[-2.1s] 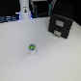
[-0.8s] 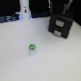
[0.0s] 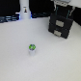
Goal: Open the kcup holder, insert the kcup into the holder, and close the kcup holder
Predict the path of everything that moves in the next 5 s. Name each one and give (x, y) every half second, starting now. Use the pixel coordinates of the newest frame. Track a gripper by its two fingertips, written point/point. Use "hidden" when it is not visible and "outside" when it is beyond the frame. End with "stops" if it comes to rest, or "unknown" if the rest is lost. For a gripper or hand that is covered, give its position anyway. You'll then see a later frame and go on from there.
black K-cup holder drawer with silver handle: (61, 22) (61, 22) (61, 22) (61, 22) (61, 22) (61, 22) (61, 22) (61, 22) (60, 23) (60, 25) (59, 27)
robot gripper with teal finger pads: (56, 15)/(67, 18) (56, 20)/(67, 24) (56, 23)/(66, 27) (56, 24)/(65, 28) (56, 23)/(64, 26) (56, 23)/(64, 26) (56, 23)/(64, 26) (56, 23)/(64, 26) (55, 25)/(63, 28) (54, 28)/(63, 31) (53, 32)/(62, 35)

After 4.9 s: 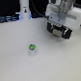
black K-cup holder drawer with silver handle: (59, 27) (59, 29) (58, 31) stops
robot gripper with teal finger pads: (53, 32)/(62, 35) (52, 35)/(61, 38) (51, 38)/(60, 42) (49, 38)/(62, 45) (47, 35)/(60, 43) (45, 32)/(54, 44) (42, 32)/(47, 45) (37, 34)/(41, 48) (34, 40)/(36, 52) (32, 45)/(33, 56) (32, 48)/(32, 54)

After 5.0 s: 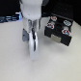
white K-cup with green lid: hidden hidden (33, 47) (41, 32) (49, 23) (56, 19) (59, 19) (59, 21) (59, 21) stops
robot gripper with teal finger pads: (32, 48)/(32, 54) (32, 48)/(32, 53) (33, 45)/(34, 50) (40, 29)/(42, 36) (47, 21)/(51, 26) (53, 19)/(59, 22) (56, 18)/(63, 21) (56, 20)/(63, 23) (56, 20)/(63, 23) (56, 20)/(63, 22) (56, 20)/(63, 22)

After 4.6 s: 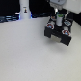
white K-cup with green lid: (59, 20) (60, 20) (60, 21) (60, 21) (61, 21) (60, 22) (60, 21) (59, 24) (59, 25) (59, 27) (59, 27)
robot gripper with teal finger pads: (56, 20)/(63, 22) (56, 20)/(63, 22) (57, 20)/(63, 22) (57, 20)/(64, 23) (57, 21)/(64, 23) (57, 21)/(64, 24) (57, 21)/(64, 23) (56, 23)/(63, 26) (56, 24)/(63, 27) (55, 22)/(66, 27) (55, 18)/(68, 22)

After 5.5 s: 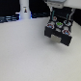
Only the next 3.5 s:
black K-cup holder drawer with silver handle: (59, 31) (59, 31) (59, 31) (59, 30) (59, 29) (60, 27) (60, 24) (61, 22)
robot gripper with teal finger pads: (52, 20)/(67, 24) (51, 27)/(66, 32) (51, 36)/(66, 43) (51, 41)/(66, 46) (52, 41)/(64, 43) (54, 36)/(65, 37) (56, 31)/(66, 31) (57, 28)/(66, 27)

